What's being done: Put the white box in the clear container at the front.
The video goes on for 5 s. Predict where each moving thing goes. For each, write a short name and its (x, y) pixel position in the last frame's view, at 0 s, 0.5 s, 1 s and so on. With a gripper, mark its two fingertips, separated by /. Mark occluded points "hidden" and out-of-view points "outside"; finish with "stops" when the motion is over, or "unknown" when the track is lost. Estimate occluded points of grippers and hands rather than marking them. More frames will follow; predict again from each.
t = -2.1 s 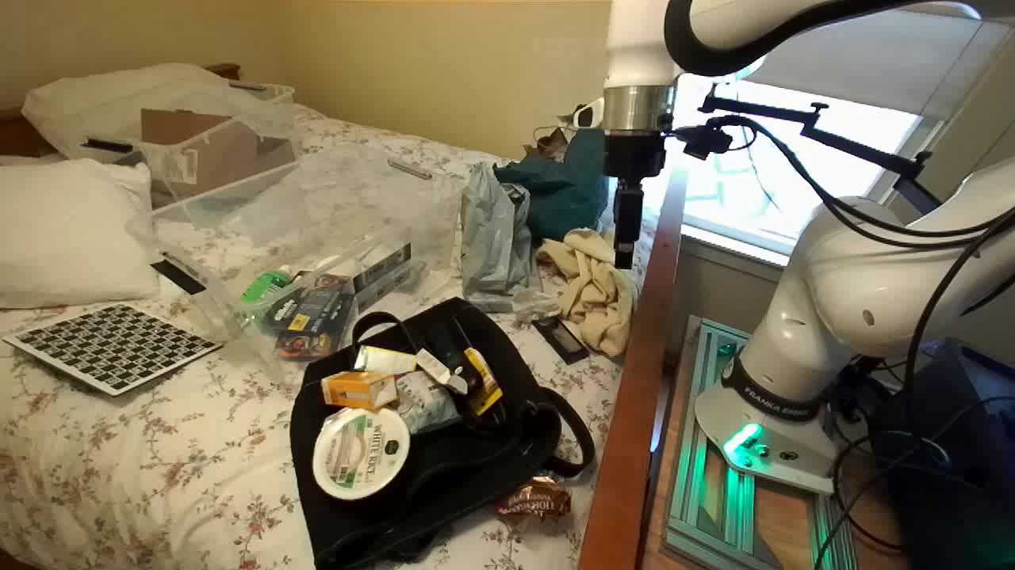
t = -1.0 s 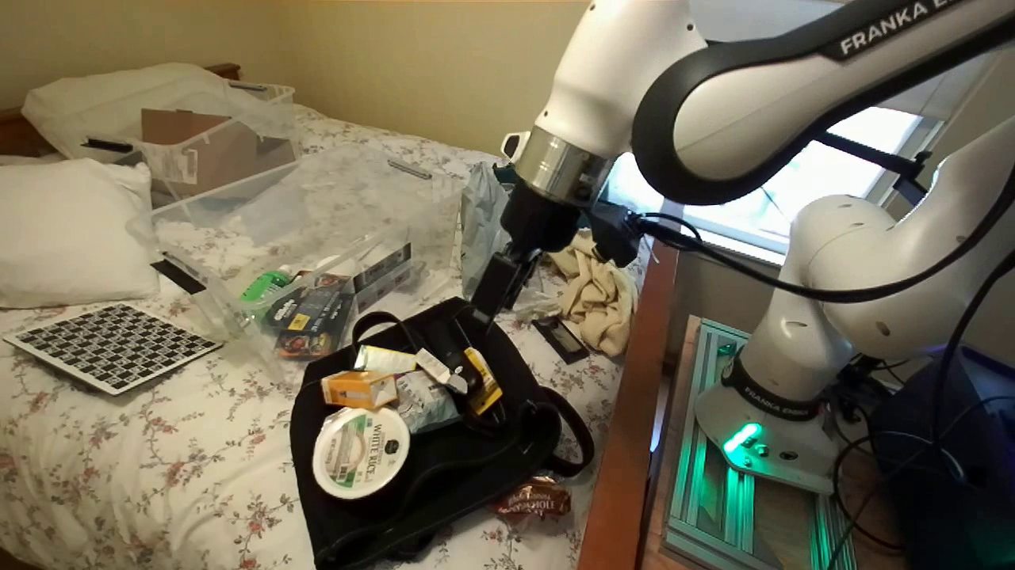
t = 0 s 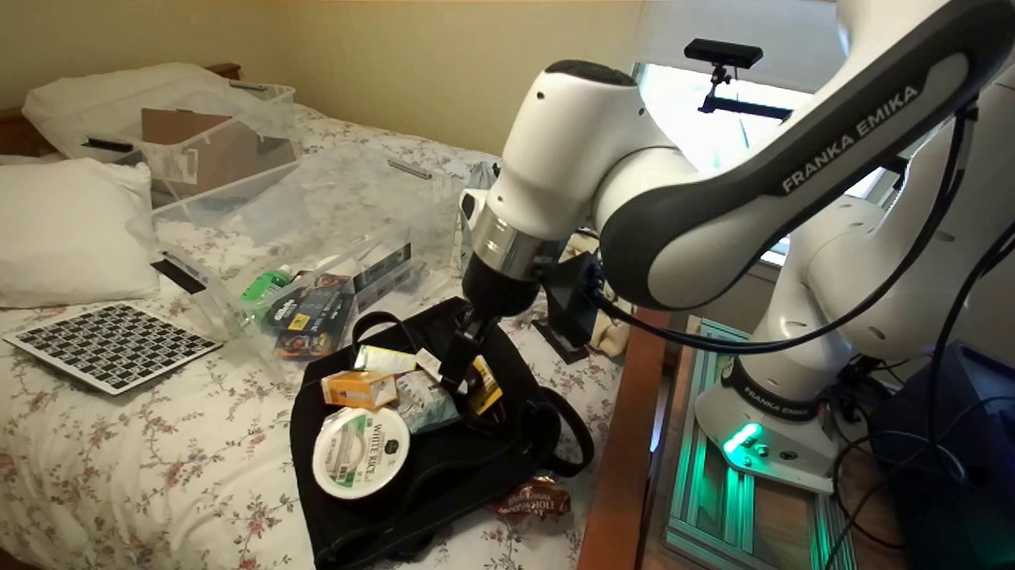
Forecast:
gripper: (475, 341)/(448, 384) (456, 356)/(430, 411) (442, 372)/(415, 427) (442, 372)/(415, 426) (440, 341)/(407, 393) (435, 333)/(402, 386) (420, 346)/(390, 398) (418, 347)/(388, 399) (421, 347)/(390, 395) (438, 340)/(410, 382) (444, 351)/(422, 383)

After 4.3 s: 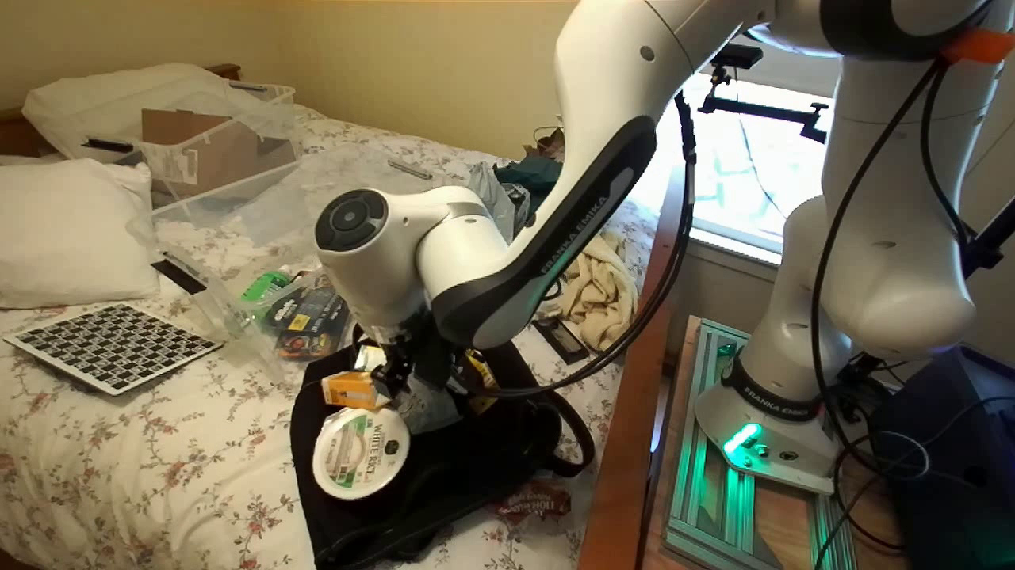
small white box: hidden hidden hidden hidden hidden hidden hidden hidden hidden (393, 187) (360, 195)
gripper: (433, 341)/(403, 386) (439, 348)/(419, 379) (445, 358)/(428, 383) (443, 363)/(434, 375) (447, 351)/(436, 362) (437, 292)/(426, 301) (430, 262)/(419, 271) (430, 261)/(419, 270) (411, 213)/(401, 222) (381, 178)/(372, 188) (347, 188)/(338, 198)

